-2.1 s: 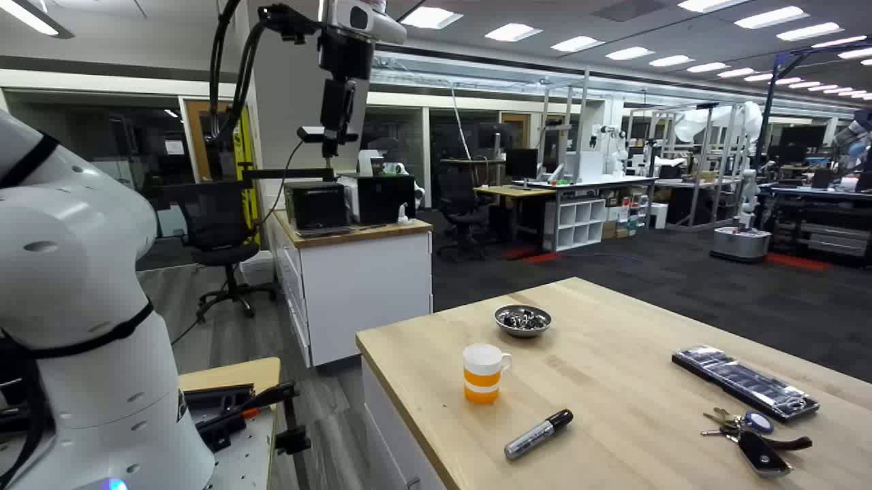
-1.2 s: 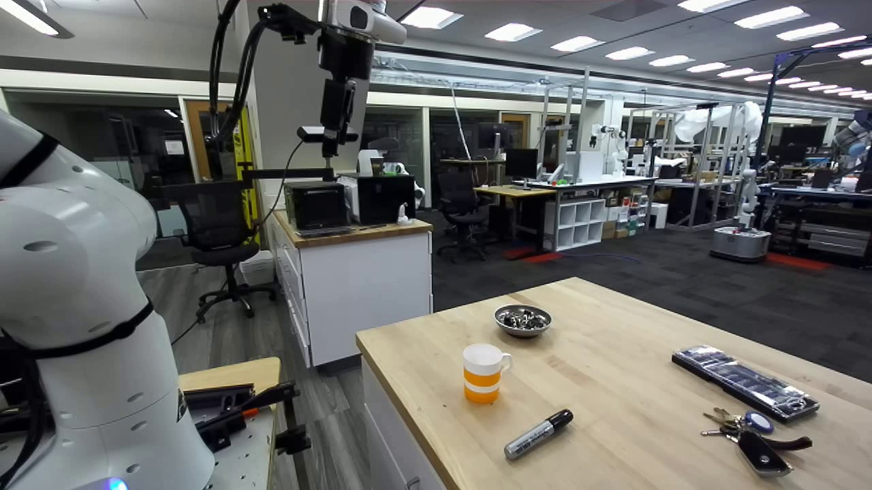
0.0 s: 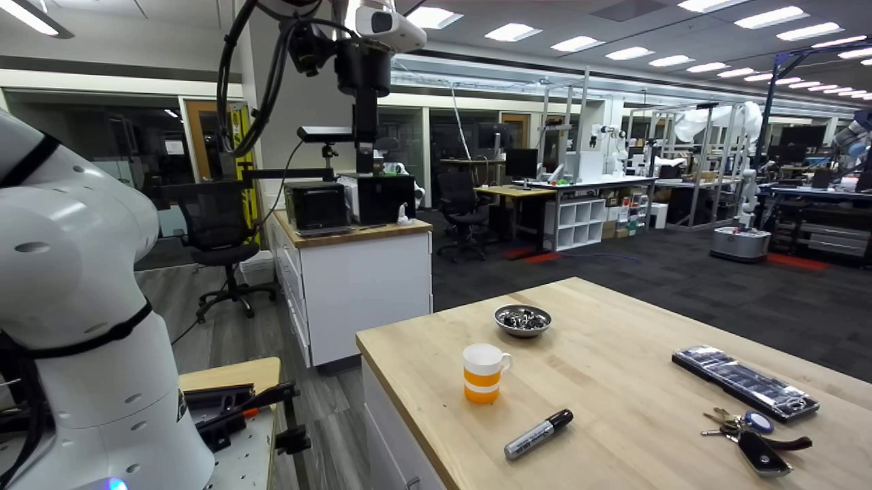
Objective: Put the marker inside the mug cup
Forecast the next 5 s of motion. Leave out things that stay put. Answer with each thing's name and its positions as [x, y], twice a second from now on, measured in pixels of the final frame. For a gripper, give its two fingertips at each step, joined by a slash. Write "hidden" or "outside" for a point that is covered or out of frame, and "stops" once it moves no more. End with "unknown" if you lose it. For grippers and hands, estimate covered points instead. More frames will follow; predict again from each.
gripper: [368, 172]/[365, 173] [417, 205]/[404, 205] [436, 223]/[421, 220] [443, 228]/[426, 224] [469, 248]/[444, 239] [492, 287]/[459, 274] [506, 332]/[469, 314] [520, 365]/[482, 343] [522, 366]/[484, 343] [530, 375]/[491, 353] [542, 395]/[498, 371]

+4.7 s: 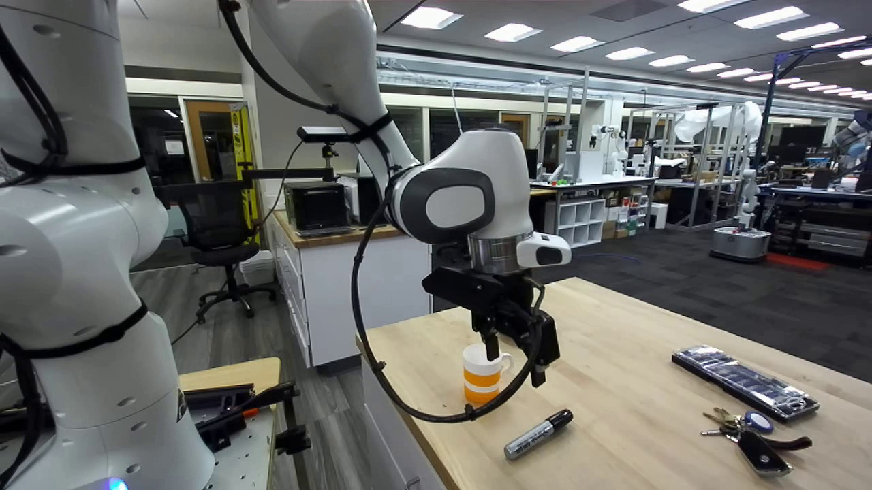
grey marker with black cap: [538, 434] [538, 434] [538, 434] [538, 434] [538, 434] [538, 434] [538, 434] [536, 432] [537, 430] [547, 406] [543, 367]
gripper: [537, 382]/[495, 359] [546, 408]/[502, 382] [558, 427]/[513, 396] [560, 443]/[516, 409] [552, 450]/[509, 415] [543, 454]/[502, 418] [537, 455]/[506, 427] [526, 450]/[515, 439] [527, 448]/[517, 438] [537, 426]/[527, 417] [533, 387]/[521, 379]

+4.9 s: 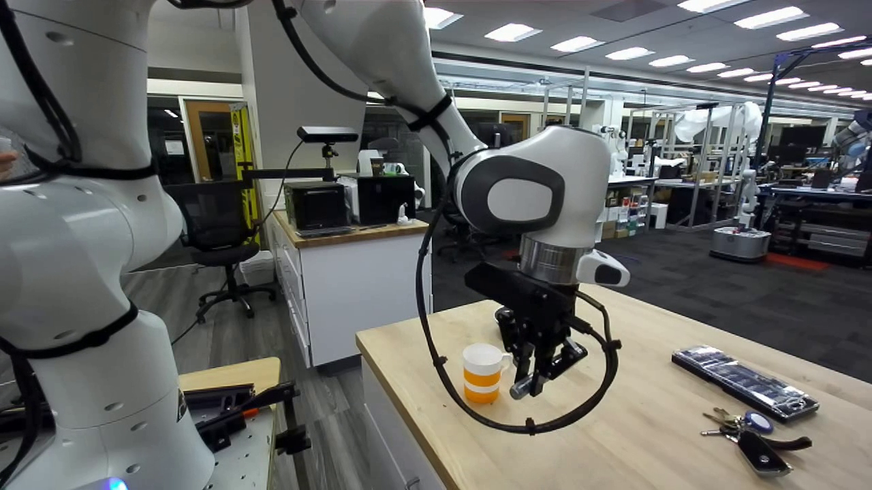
grey marker with black cap: [548, 372] [513, 340] [502, 331] [499, 330] [502, 331] [500, 335] [497, 338] [497, 338] [496, 338] [491, 342] [486, 348]
gripper: [535, 393]/[523, 385] [518, 362]/[504, 356] [504, 344]/[489, 338] [502, 342]/[488, 337] [511, 340]/[497, 335] [512, 340]/[499, 335] [508, 345]/[496, 340] [513, 339]/[501, 334] [511, 339]/[500, 335] [505, 346]/[494, 341] [503, 348]/[493, 343]

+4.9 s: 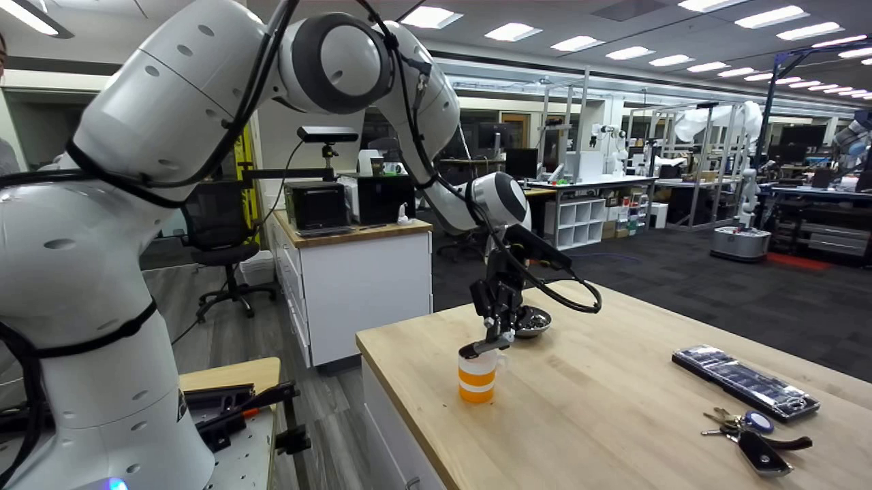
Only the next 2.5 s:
gripper: [503, 348]/[493, 343] [506, 350]/[488, 340] [519, 344]/[483, 326] [524, 341]/[484, 319] [554, 330]/[508, 312] [576, 326]/[525, 317]

